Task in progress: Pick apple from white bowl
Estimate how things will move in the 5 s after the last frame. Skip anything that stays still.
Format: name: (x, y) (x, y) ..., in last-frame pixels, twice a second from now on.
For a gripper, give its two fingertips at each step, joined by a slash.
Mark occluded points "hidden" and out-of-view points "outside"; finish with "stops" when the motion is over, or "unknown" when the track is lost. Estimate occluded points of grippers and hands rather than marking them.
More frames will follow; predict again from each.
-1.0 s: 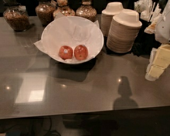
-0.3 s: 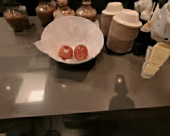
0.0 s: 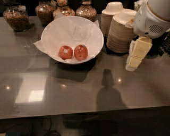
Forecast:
robot gripper: (130, 69)/(126, 26) (122, 65)/(118, 23) (112, 60)/(110, 20) (102, 54)/(102, 17) (95, 51)/(95, 18) (89, 50)/(90, 21) (83, 49)/(85, 24) (83, 52)/(85, 29) (83, 56)/(85, 33) (83, 57)/(85, 35) (82, 56)/(83, 36)

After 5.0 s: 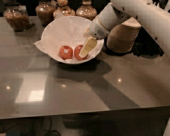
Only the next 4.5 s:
red apple: (81, 52) (81, 52) (81, 52) (81, 52) (81, 52) (81, 52) (81, 52) (81, 50) (78, 42) (78, 34)
robot gripper: (82, 56)/(83, 36) (80, 57)/(82, 37) (77, 60)/(78, 42) (78, 60)/(79, 43) (79, 59)/(81, 44) (80, 59)/(81, 45) (81, 59)/(82, 46) (80, 56)/(81, 44) (77, 49)/(80, 37) (77, 42)/(79, 27)

